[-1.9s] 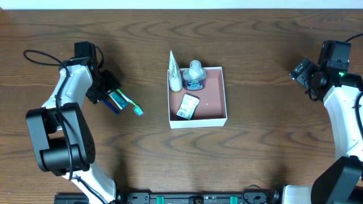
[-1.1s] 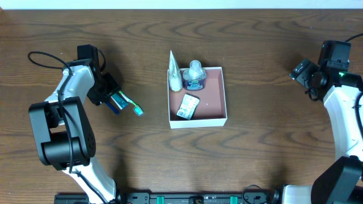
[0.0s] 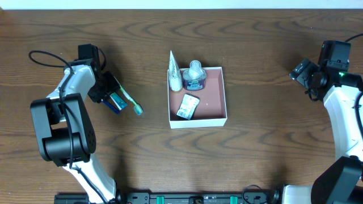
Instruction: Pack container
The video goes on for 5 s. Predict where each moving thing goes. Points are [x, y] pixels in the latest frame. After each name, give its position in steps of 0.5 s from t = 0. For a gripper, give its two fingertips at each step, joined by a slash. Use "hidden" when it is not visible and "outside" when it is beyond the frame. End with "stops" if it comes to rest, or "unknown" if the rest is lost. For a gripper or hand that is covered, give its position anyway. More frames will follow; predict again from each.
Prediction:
teal and white toothpaste tube: [112, 94] [110, 96] [113, 98] [137, 96] [150, 95] [150, 95] [150, 95] [150, 95] [150, 95] [149, 94] [145, 88]
green toothbrush: [128, 96] [130, 94] [131, 94] [134, 95] stops
robot's left gripper: [105, 94]/[115, 87] [108, 96]/[113, 92] [105, 89]/[111, 87] [151, 67]/[157, 70] [136, 64]/[143, 66] [125, 77]/[131, 76] [134, 88]/[141, 89] [140, 83]/[153, 91] [146, 89]/[155, 97] [147, 93]/[156, 101] [150, 96]/[152, 98]

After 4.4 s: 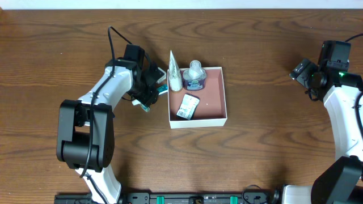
teal and white toothpaste tube: [150, 95] [146, 89] [142, 83] [151, 76] [181, 90] [200, 107] [204, 113] stops
robot's left gripper: [146, 92]/[155, 100] [150, 96]/[152, 99] [147, 95]/[148, 96] [145, 66]/[146, 66] [189, 92]/[190, 93] [193, 97]/[196, 112] [185, 86]/[192, 104] [111, 72]/[131, 69] [127, 94]/[143, 89] [133, 97]/[145, 92] [134, 95]/[136, 94]

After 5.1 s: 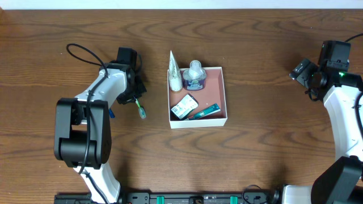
green toothbrush: [135, 97] [137, 77] [179, 78] [196, 95] [197, 105] stops
blue disposable razor: [104, 103] [104, 103] hidden [104, 103] [104, 103] [104, 103] [104, 103] [104, 103] [104, 103] [105, 102] [121, 80]
robot's left gripper: [134, 95]/[135, 94] [138, 76]/[140, 76] [182, 74]/[183, 75] [200, 93]/[200, 97] [205, 87]/[208, 104] [79, 78]/[113, 74] [90, 93]/[111, 82] [102, 106]/[117, 96] [102, 110]/[114, 102] [107, 108]/[108, 108] [127, 92]/[128, 91]

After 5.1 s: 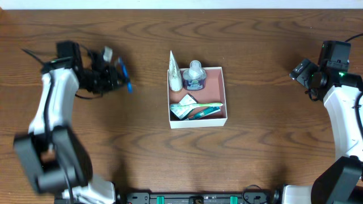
blue disposable razor: [125, 74] [194, 69] hidden [207, 103] [213, 104] [217, 106] stops
robot's left gripper: [128, 79]/[128, 79] [189, 80]/[189, 81] [197, 89]/[197, 89] [200, 88]/[199, 105] [176, 65]/[186, 86] [64, 92]/[105, 96] [83, 128]/[120, 129] [106, 124]/[137, 123] [76, 114]/[109, 108] [81, 112]/[112, 108] [92, 118]/[120, 113]

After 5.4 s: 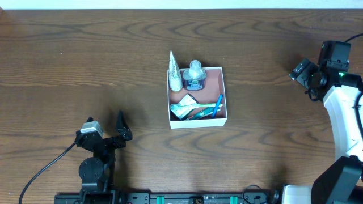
robot's right gripper: [300, 72]/[323, 91] [300, 72]/[323, 91] [299, 71]/[323, 90] [291, 92]/[319, 108] [297, 96]/[327, 109] [275, 109]/[308, 111] [269, 114]/[302, 113] stops

